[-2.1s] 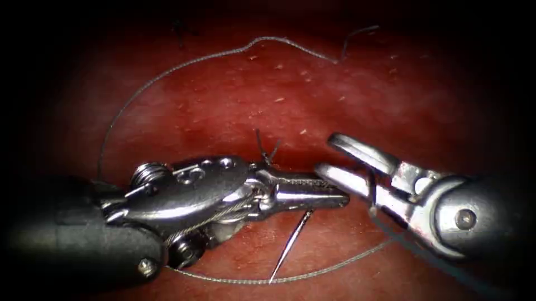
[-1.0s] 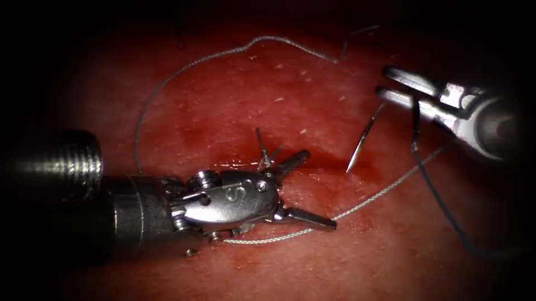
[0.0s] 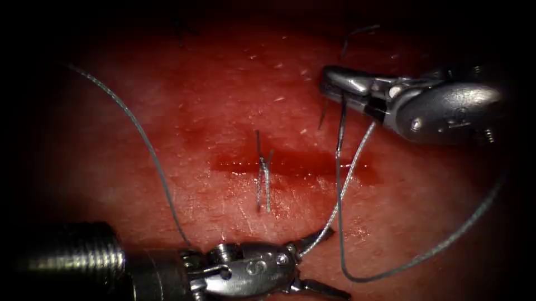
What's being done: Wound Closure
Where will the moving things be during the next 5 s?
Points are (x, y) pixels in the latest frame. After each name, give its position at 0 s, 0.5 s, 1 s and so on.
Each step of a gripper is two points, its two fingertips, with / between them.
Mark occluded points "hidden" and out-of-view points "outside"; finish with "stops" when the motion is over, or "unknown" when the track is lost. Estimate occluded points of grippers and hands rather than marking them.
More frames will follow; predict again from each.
curved metal suture needle: (332, 107) (323, 127) (318, 152) (318, 154) (321, 123) (315, 104) (309, 105) (309, 121) (313, 134) (317, 147) (318, 153)
grey braided suture thread: (301, 199) (297, 199) (303, 218) (309, 227) (316, 207) (317, 176) (312, 163) (310, 162) (310, 161) stops
left gripper: (332, 230)/(350, 297) (332, 231)/(348, 298) (323, 209)/(344, 274) (318, 201)/(341, 263) (315, 211)/(337, 269) (310, 215)/(332, 271) (309, 217)/(331, 274) (308, 218)/(331, 276) (308, 219)/(330, 277) (307, 220)/(330, 278) (304, 222)/(327, 280)
right gripper: (323, 71)/(320, 86) (313, 89)/(310, 103) (305, 117)/(302, 131) (305, 121)/(301, 136) (306, 91)/(303, 106) (294, 70)/(292, 85) (286, 76)/(284, 87) (286, 87)/(282, 103) (291, 82)/(284, 110) (295, 77)/(286, 117) (303, 77)/(292, 121)

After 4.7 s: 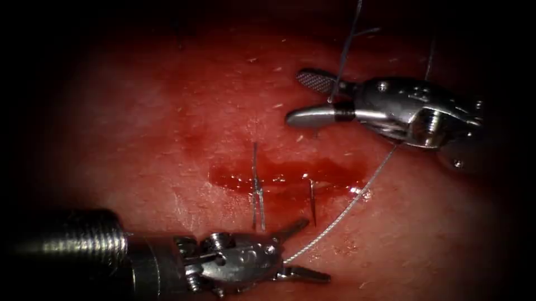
curved metal suture needle: (319, 152) (318, 155) (319, 169) (316, 194) (316, 169) (317, 162) (318, 164) (328, 196) (339, 231) (338, 213) (334, 155)
grey braided suture thread: (310, 159) (306, 159) (306, 160) (304, 161) (297, 153) (297, 151) (297, 151) (296, 152) (293, 156) (293, 159) (297, 159)
left gripper: (307, 220)/(330, 278) (303, 224)/(326, 282) (305, 226)/(328, 286) (306, 226)/(325, 291) (304, 213)/(317, 283) (310, 180)/(326, 246) (320, 175)/(332, 217) (342, 221)/(346, 235) (365, 258)/(368, 276) (365, 253)/(367, 273) (369, 196)/(373, 219)
right gripper: (297, 75)/(286, 120) (304, 81)/(295, 119) (301, 104)/(298, 118) (306, 130)/(300, 152) (326, 119)/(317, 157) (326, 134)/(320, 159) (324, 142)/(320, 157) (326, 150)/(324, 159) (342, 151)/(338, 171) (373, 143)/(363, 191) (395, 122)/(388, 165)

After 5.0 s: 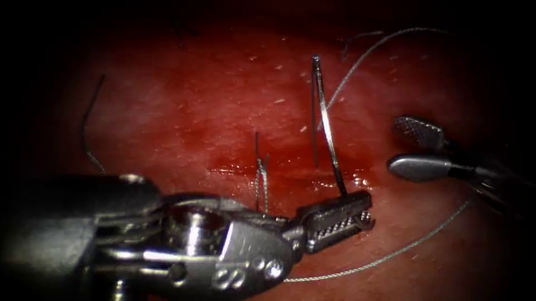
curved metal suture needle: (334, 155) (335, 173) (336, 191) (347, 193) (358, 196) (368, 198) (359, 194) (350, 189) (342, 186) (341, 179) (336, 150)
left gripper: (369, 196)/(373, 219) (365, 214)/(367, 233) (361, 232)/(361, 247) (342, 216)/(351, 261) (324, 201)/(342, 275) (305, 186)/(332, 288) (303, 180)/(321, 249) (301, 175)/(310, 210) (300, 170)/(302, 177) (301, 172)/(303, 179) (297, 194)/(296, 200)
right gripper: (395, 122)/(388, 165) (362, 132)/(356, 168) (329, 141)/(323, 172) (327, 140)/(323, 166) (325, 138)/(322, 159) (323, 136)/(322, 152) (317, 131)/(314, 149) (310, 125)/(307, 145) (304, 121)/(301, 143) (303, 117)/(300, 139) (302, 93)/(299, 114)

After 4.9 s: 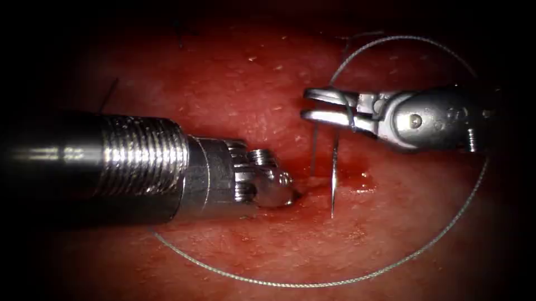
curved metal suture needle: (339, 152) (324, 142) (310, 152) (308, 171) (317, 171) (320, 169) (323, 168) (322, 167) (321, 167) stops
grey braided suture thread: (296, 162) (295, 170) (295, 177) (295, 179) (295, 177) (296, 176) (297, 176) (301, 175) (306, 174) (307, 173) (310, 170)
left gripper: (297, 192)/(296, 198) (296, 202)/(294, 208) (297, 207)/(294, 215) (309, 223)/(308, 235) (324, 245)/(325, 263) (325, 244)/(326, 262) (326, 243)/(328, 260) (323, 246)/(325, 262) (319, 251)/(321, 265) stops
right gripper: (304, 93)/(301, 115) (293, 94)/(290, 113) (281, 113)/(278, 131) (280, 137)/(277, 153) (288, 132)/(285, 149) (289, 123)/(287, 140) (290, 113)/(289, 131) (289, 107)/(287, 126) (287, 101)/(286, 120) (284, 105)/(283, 122) (280, 113)/(279, 126)

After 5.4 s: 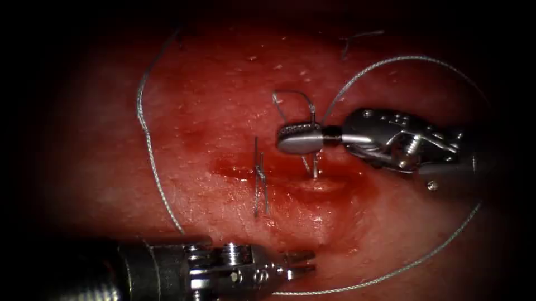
curved metal suture needle: (317, 180) (317, 206) (328, 213) (327, 181) (328, 175) (328, 185) (337, 235) (321, 248) (297, 250) (274, 243) (250, 206)
grey braided suture thread: (312, 166) (312, 166) (307, 167) (303, 174) (305, 175) (306, 182) (308, 187) (307, 189) (305, 191) (302, 193) (295, 195)
left gripper: (314, 255)/(315, 268) (313, 263)/(314, 273) (308, 253)/(310, 269) (318, 234)/(319, 274) (344, 214)/(345, 261) (349, 229)/(350, 251) (373, 263)/(377, 281) outside outside outside outside
right gripper: (279, 132)/(277, 144) (274, 161)/(273, 173) (291, 163)/(293, 198) (323, 138)/(329, 177) (346, 139)/(354, 179) (356, 145)/(364, 188) (360, 161)/(369, 209) (341, 171)/(347, 222) (315, 179)/(318, 231) (298, 196)/(299, 245) (313, 252)/(314, 276)

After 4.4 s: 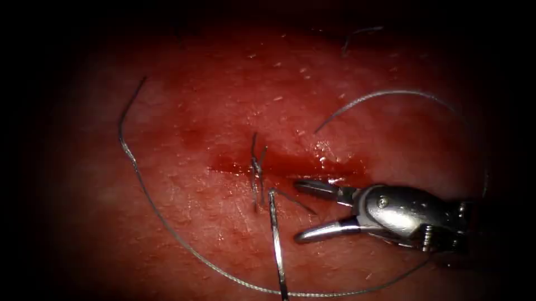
curved metal suture needle: (279, 251) (255, 213) (230, 176) (181, 144) (132, 113) (123, 105) (141, 101) (99, 94) (84, 91) (82, 89) (90, 88)
grey braided suture thread: (303, 192) (296, 194) (289, 196) (279, 179) (270, 162) (268, 158) (255, 169) (246, 168) (239, 167) (234, 170) (241, 170)
left gripper: outside outside (216, 242)/(222, 270) (155, 202)/(163, 229) (94, 162)/(104, 187) (85, 152)/(95, 176) (106, 152)/(115, 176) (68, 139)/(74, 155) (53, 135)/(58, 149) (49, 134)/(54, 148) (59, 136)/(64, 150)
right gripper: (295, 185)/(296, 238) (310, 241)/(311, 270) (325, 297)/(327, 300) (323, 246)/(317, 276) (320, 194)/(308, 250) (316, 215)/(312, 234) outside (338, 220)/(316, 295) (320, 207)/(303, 262) (305, 199)/(294, 232) (315, 209)/(312, 217)

